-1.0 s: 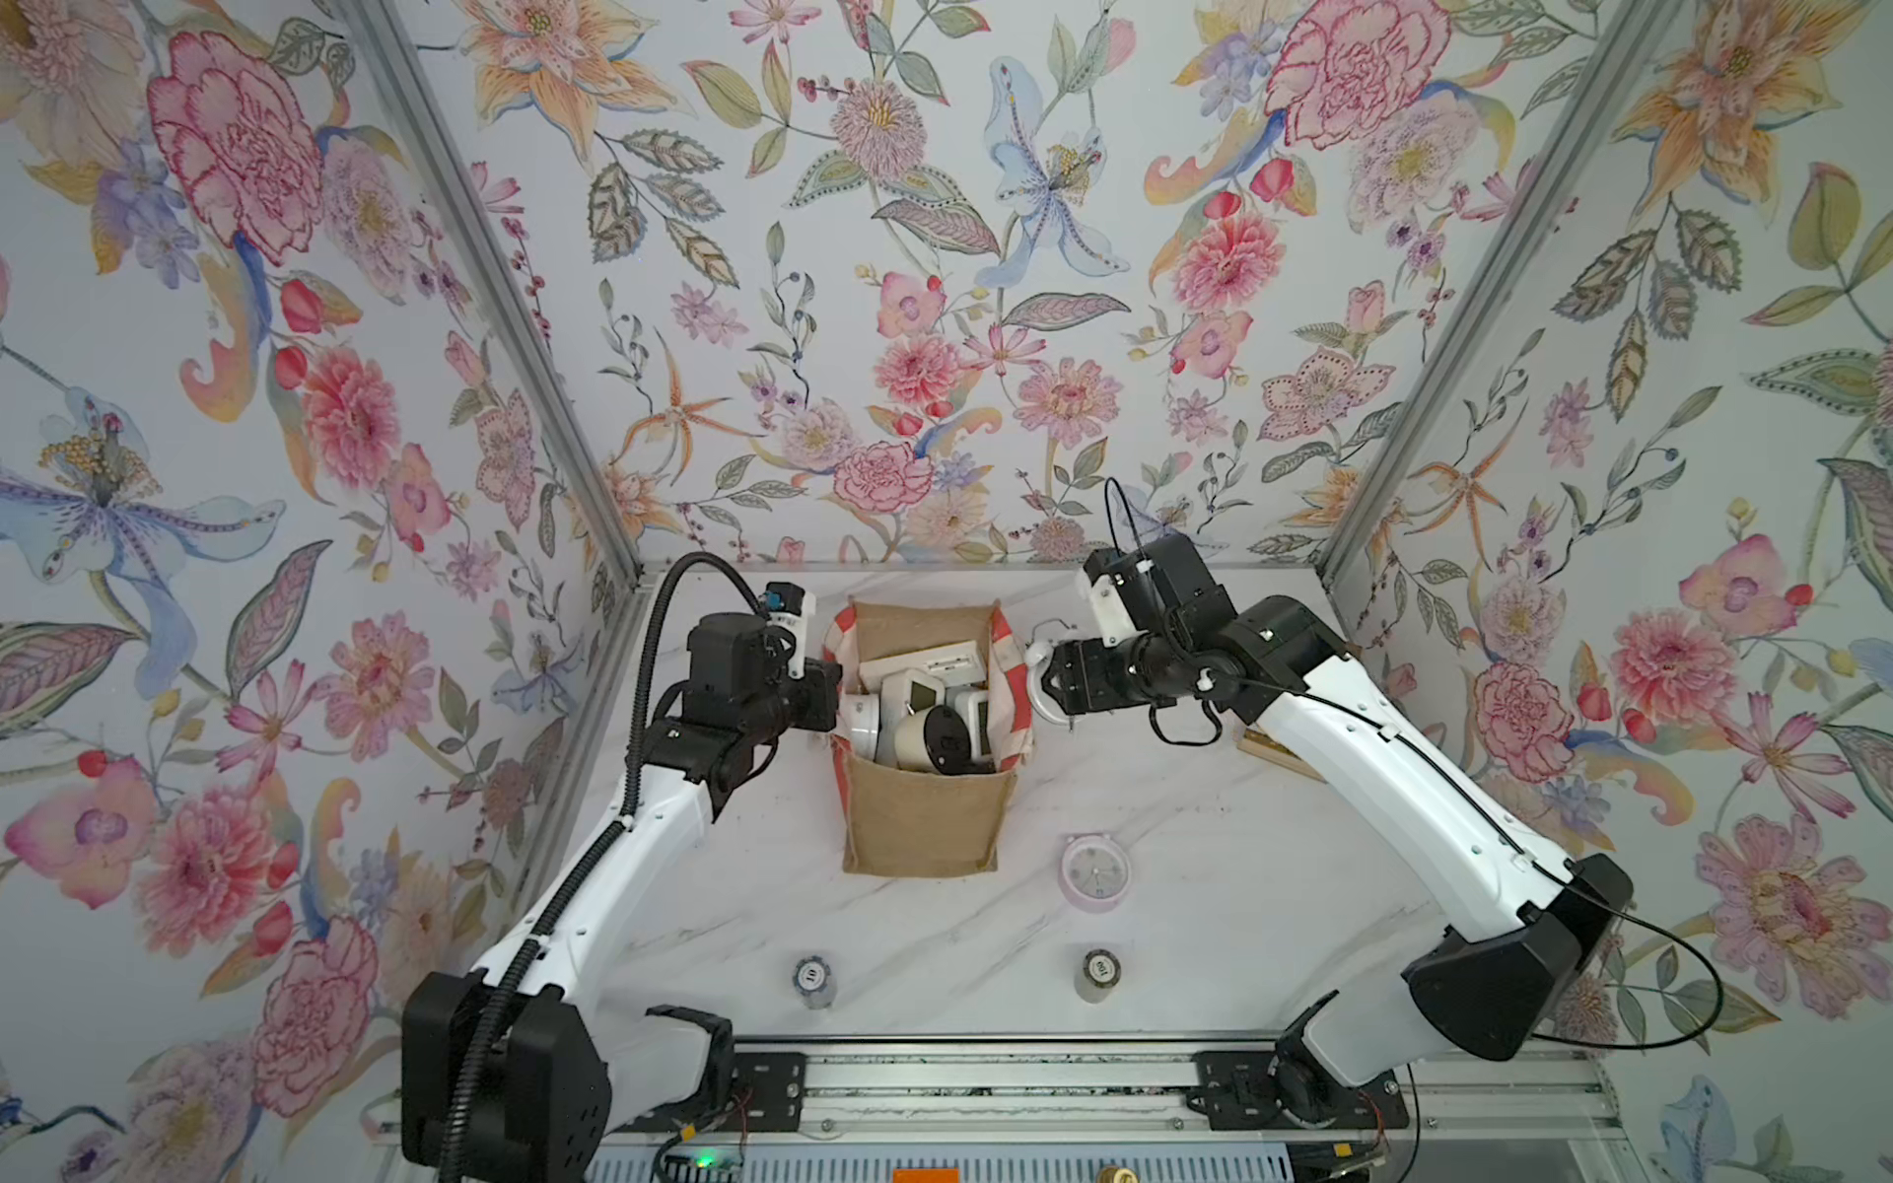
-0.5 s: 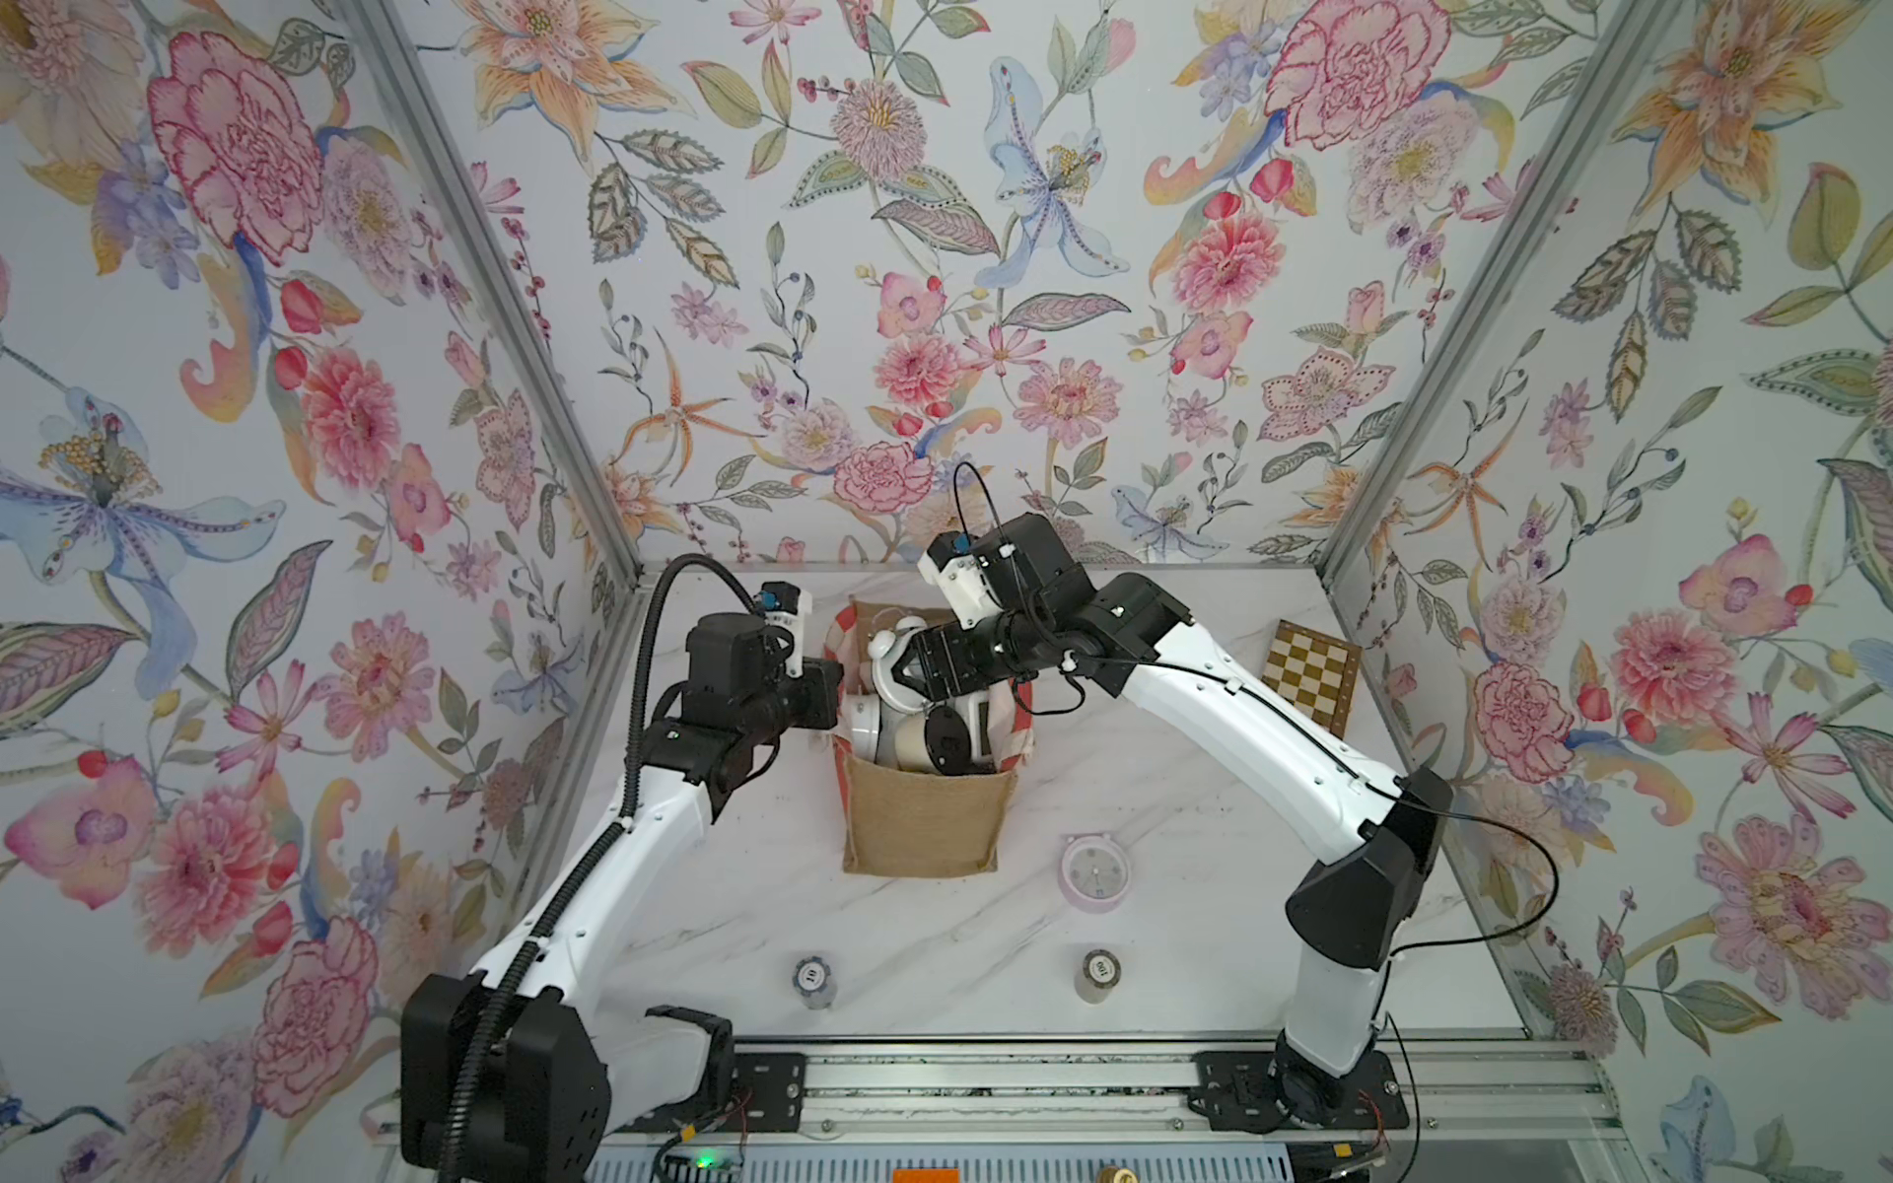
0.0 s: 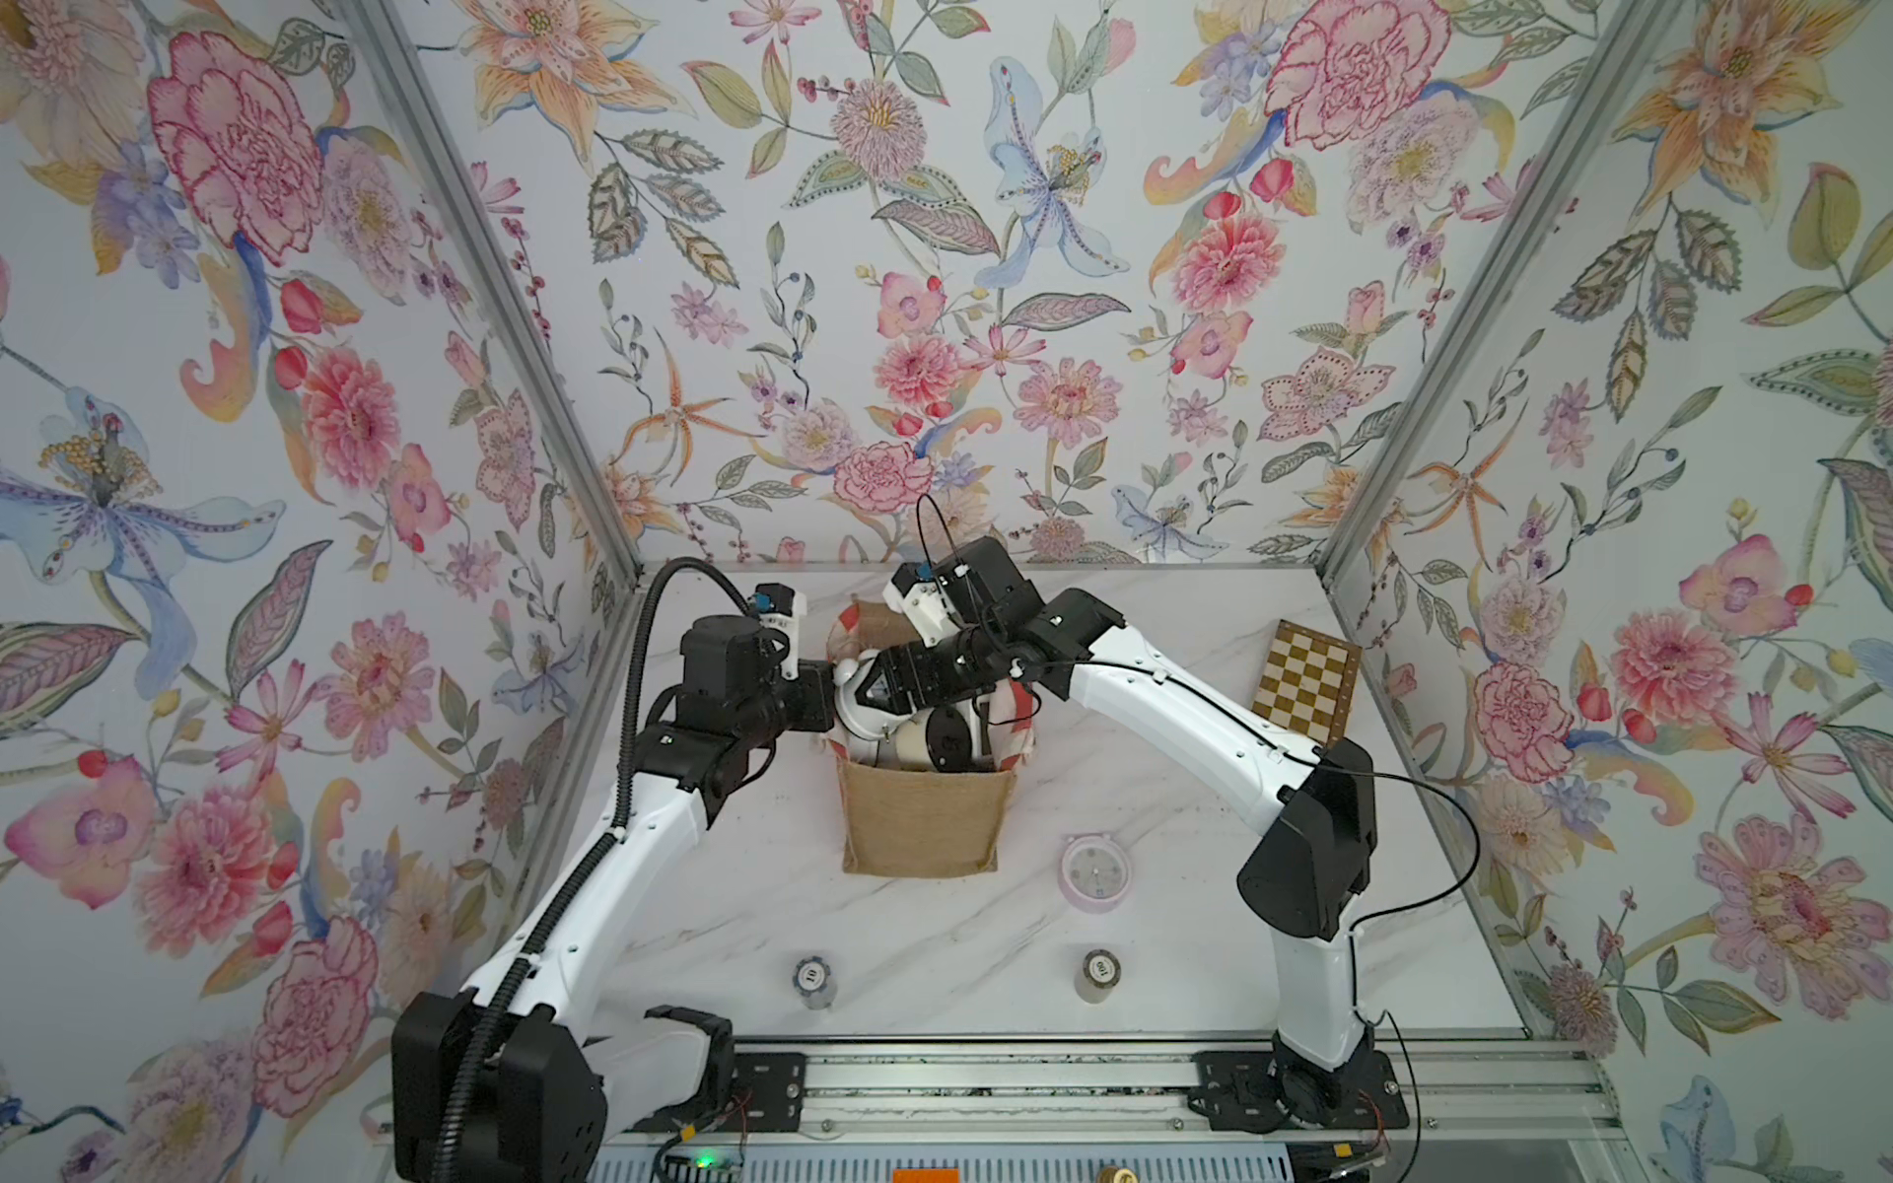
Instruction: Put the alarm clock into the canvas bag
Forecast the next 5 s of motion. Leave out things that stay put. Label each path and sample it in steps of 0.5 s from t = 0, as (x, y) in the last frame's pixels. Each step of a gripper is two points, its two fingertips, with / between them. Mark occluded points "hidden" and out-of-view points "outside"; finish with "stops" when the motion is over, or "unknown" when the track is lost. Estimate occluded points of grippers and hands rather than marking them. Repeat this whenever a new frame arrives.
white alarm clock: (870, 695) (870, 704) (879, 706) (879, 704) (887, 709) (908, 715) (895, 722) stops
robot's right gripper: (859, 697)/(904, 688) (862, 710)/(905, 702) (869, 719)/(915, 706) (864, 715)/(912, 701) (874, 730)/(921, 716) (903, 722)/(953, 708) (887, 706)/(948, 691) (916, 690)/(968, 678) (1051, 685)/(1107, 681) (1099, 798)/(1159, 799) (1051, 853)/(1127, 850)

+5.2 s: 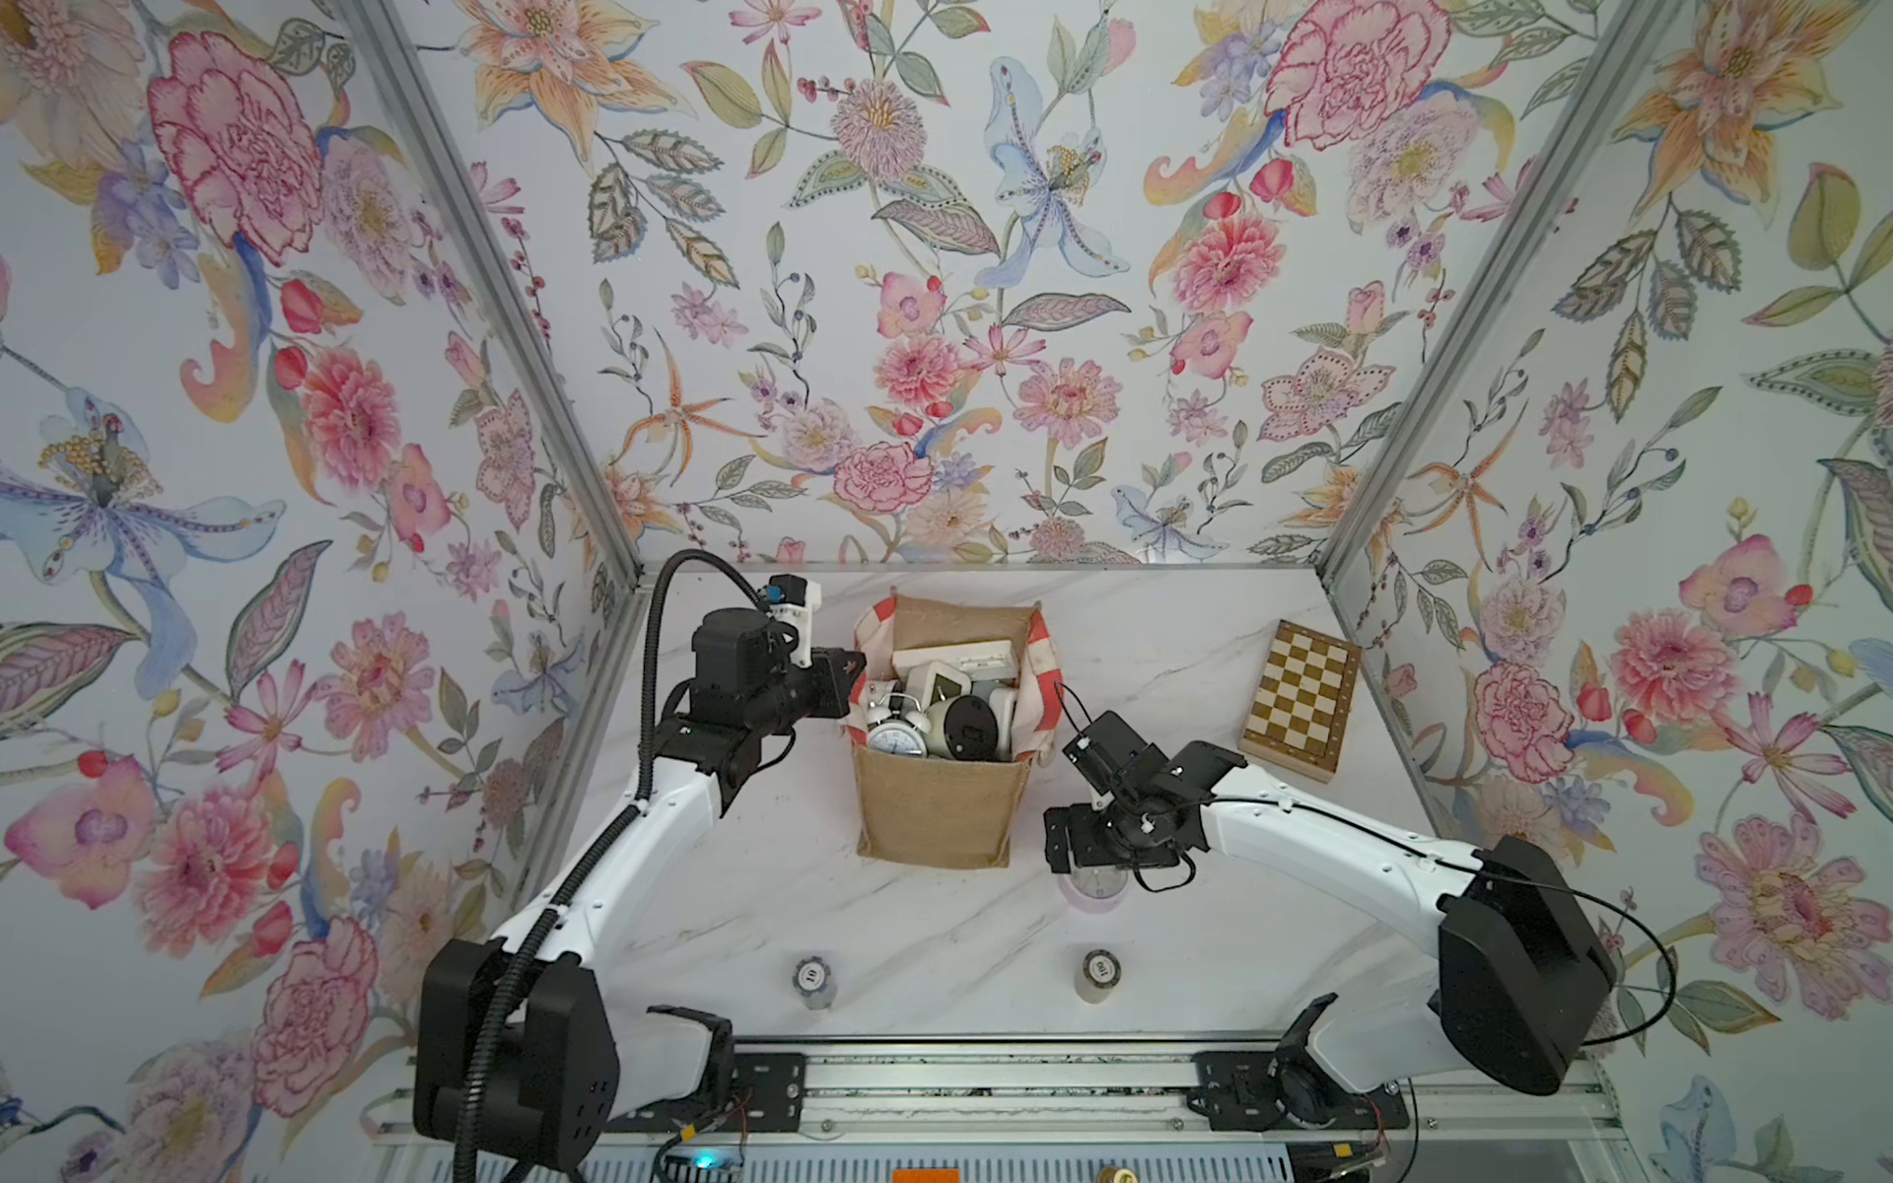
pink alarm clock: (1094, 870) (1094, 870) (1101, 856) (1089, 813) (1031, 754) (973, 695) (935, 668) (922, 667) stops
robot's left gripper: (864, 658)/(864, 658) (864, 659)/(864, 659) (856, 652)/(871, 652) (855, 643)/(872, 644) (857, 645)/(867, 646) (861, 646)/(861, 646) (860, 647)/(861, 647) (859, 648)/(860, 649) (853, 644)/(864, 645) (817, 604)/(848, 607) (715, 627)/(789, 624)
robot's right gripper: (1049, 855)/(1124, 852) (1057, 874)/(1132, 868) (1067, 871)/(1130, 867) (1084, 801)/(1148, 802) (1066, 671)/(1131, 668) (948, 659)/(1008, 644) (907, 673)/(965, 657) (902, 665)/(959, 650) (886, 655)/(951, 637) (976, 615)/(1048, 599) (1156, 656)/(1235, 658)

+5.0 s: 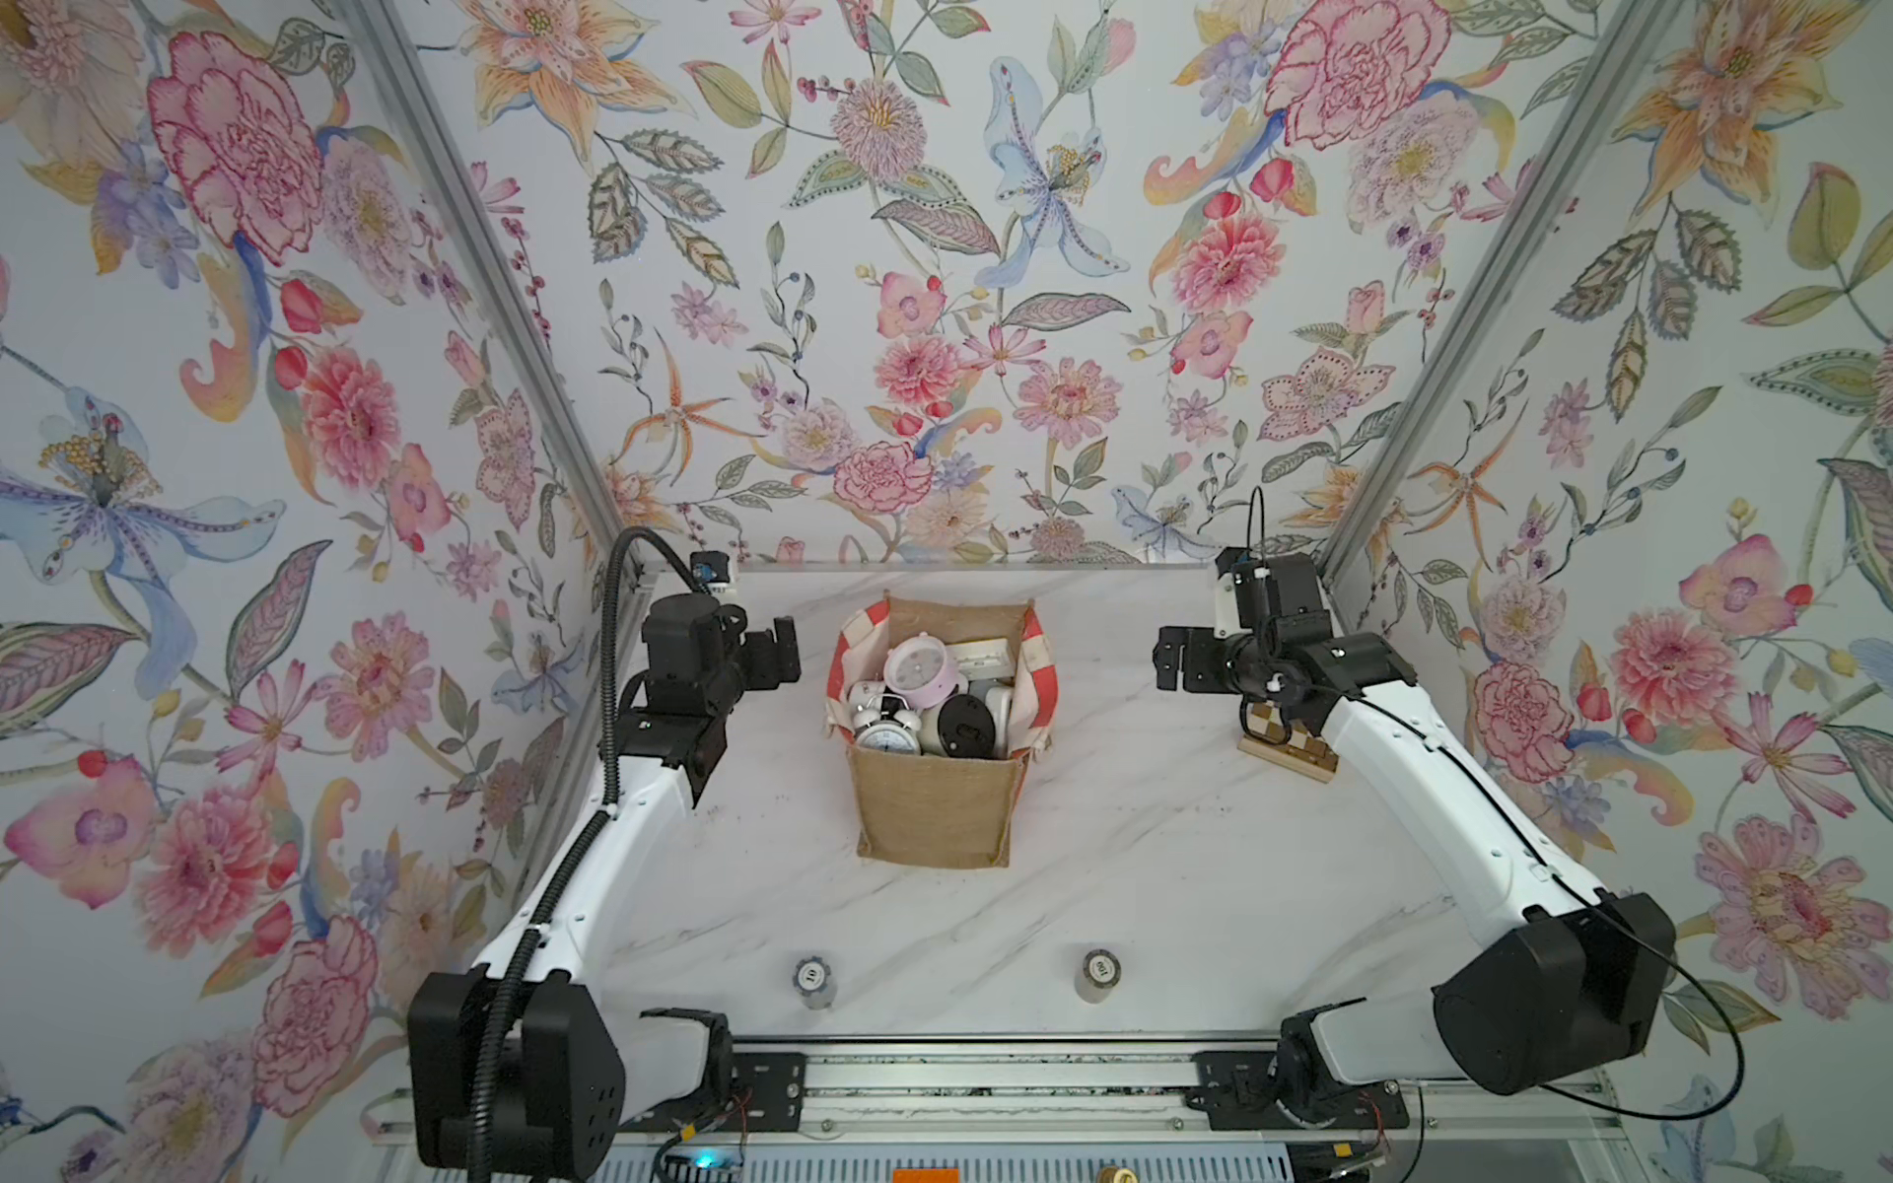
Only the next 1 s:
robot's left gripper: (715, 626)/(789, 623) (677, 718)/(755, 706) (686, 725)/(762, 723)
robot's right gripper: (1156, 656)/(1234, 658) (1184, 738)/(1259, 734) (1207, 743)/(1283, 745)

